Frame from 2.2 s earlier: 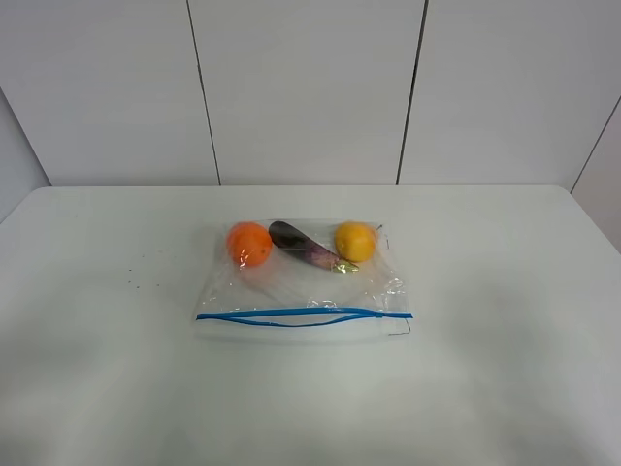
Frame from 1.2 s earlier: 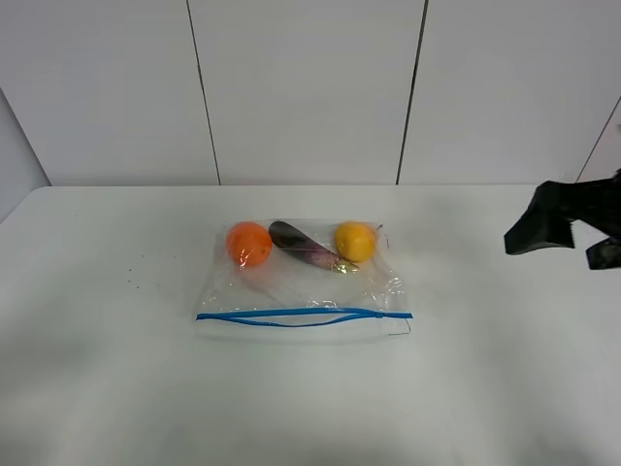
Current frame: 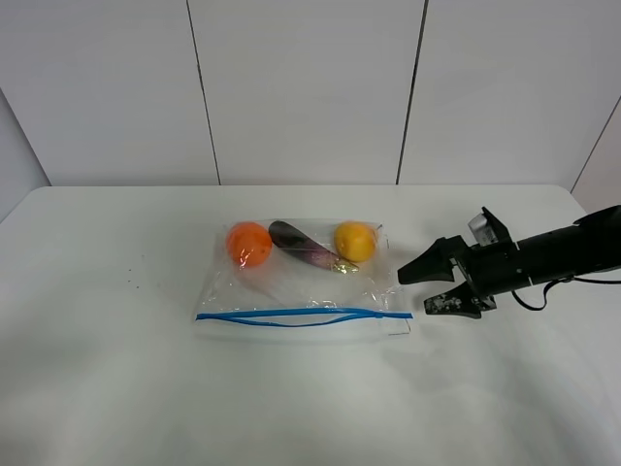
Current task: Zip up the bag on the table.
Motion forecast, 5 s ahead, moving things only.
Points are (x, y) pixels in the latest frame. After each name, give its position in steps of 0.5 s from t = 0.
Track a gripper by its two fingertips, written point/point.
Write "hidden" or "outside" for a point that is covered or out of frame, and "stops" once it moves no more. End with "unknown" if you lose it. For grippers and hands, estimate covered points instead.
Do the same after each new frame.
clear zip bag with blue zipper, holding produce: (304, 274) (304, 274) (304, 274) (304, 274) (304, 274) (302, 270) (298, 263) (294, 254) (290, 244) stops
right gripper: (399, 278)/(425, 307) (394, 278)/(417, 306) (390, 275)/(411, 304) (381, 279)/(403, 305) (377, 288)/(395, 306) (380, 291)/(388, 302) (380, 288)/(382, 294) (371, 271)/(373, 277) (362, 253)/(364, 259) (358, 243)/(360, 250) (359, 240)/(361, 247)

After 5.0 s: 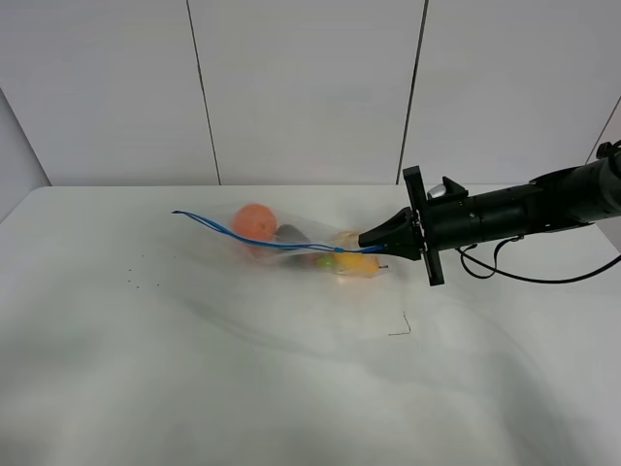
left gripper: outside outside (124, 196)/(73, 224) (181, 187)/(141, 212) (249, 175)/(224, 205) (317, 165)/(304, 200) (351, 212)/(340, 243) (351, 222)/(341, 251) (350, 232)/(342, 259) (349, 237)/(349, 256) (351, 246)/(350, 258)

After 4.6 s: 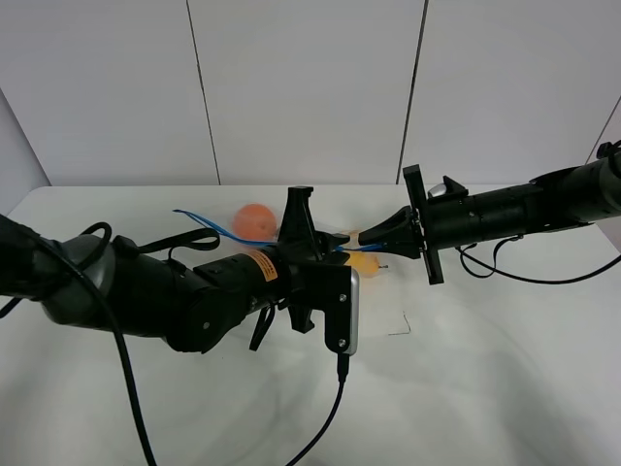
left gripper: (349, 238)/(349, 255) (351, 248)/(350, 259) (324, 239)/(323, 247) (249, 227)/(249, 234) (203, 220)/(203, 227) (179, 211)/(184, 228) (162, 209)/(175, 237) (143, 229)/(155, 248) (126, 225)/(113, 237) (106, 269)/(58, 274) (69, 314)/(29, 319)

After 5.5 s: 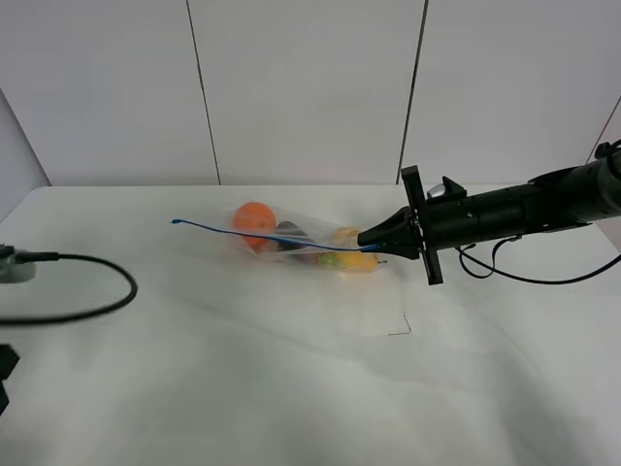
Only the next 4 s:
clear zip bag with blue zipper, holding produce: (286, 239) (286, 239) (285, 244) (281, 280) stops
right gripper: (357, 239)/(359, 246) (357, 240)/(359, 246) (355, 235)/(366, 260) (365, 245)/(402, 286) (449, 218)/(512, 225) (485, 276)/(559, 281) (545, 363)/(619, 367) outside outside

